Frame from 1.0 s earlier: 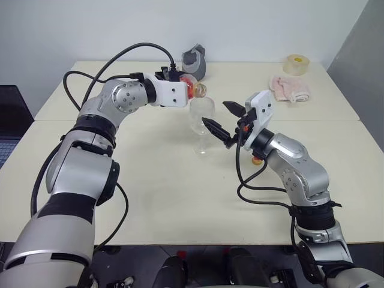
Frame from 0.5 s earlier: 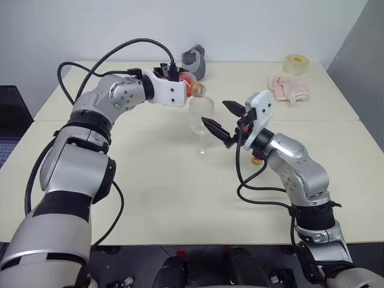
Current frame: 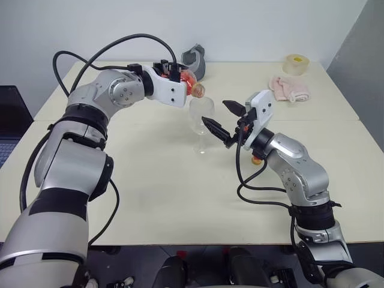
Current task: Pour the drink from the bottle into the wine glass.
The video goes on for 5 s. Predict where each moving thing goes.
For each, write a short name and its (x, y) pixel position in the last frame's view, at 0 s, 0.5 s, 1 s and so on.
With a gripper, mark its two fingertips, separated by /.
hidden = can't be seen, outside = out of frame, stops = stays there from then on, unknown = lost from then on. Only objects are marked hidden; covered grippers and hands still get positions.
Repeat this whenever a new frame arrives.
clear plastic bottle of red drink: (175, 78) (174, 72) (172, 69) (171, 66) (167, 64) (165, 64) (164, 62) (169, 64) (172, 71) (149, 64) (130, 93)
left gripper: (179, 88)/(188, 67) (176, 83)/(185, 62) (174, 79)/(185, 58) (172, 77)/(183, 56) (169, 75)/(181, 55) (167, 75)/(179, 54) (167, 73)/(178, 52) (173, 74)/(184, 53) (179, 78)/(183, 57) (163, 64)/(146, 55) (145, 88)/(121, 88)
right gripper: (202, 117)/(222, 101) (202, 117)/(223, 102) (202, 118)/(223, 103) (202, 117)/(222, 102) (202, 117)/(222, 102) (202, 118)/(222, 103) (202, 118)/(222, 103) (202, 118)/(222, 103) (202, 118)/(222, 103) (204, 140)/(221, 120) (207, 152)/(224, 130)

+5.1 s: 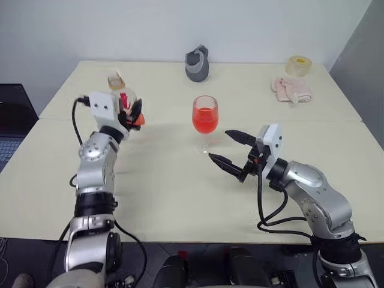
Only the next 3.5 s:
clear plastic bottle of red drink: (127, 103) (134, 129) (138, 129) stops
left gripper: (141, 98)/(117, 99) (146, 121)/(124, 124) (150, 121)/(127, 122) (150, 125)/(126, 124) (150, 130)/(125, 127) (149, 137)/(123, 135) (148, 149)/(121, 147) (150, 157)/(122, 156)
right gripper: (208, 153)/(225, 131) (208, 157)/(224, 134) (207, 164)/(222, 140) (206, 161)/(222, 137) (205, 159)/(221, 136) (208, 158)/(224, 136) (217, 157)/(235, 138) (232, 153)/(254, 139)

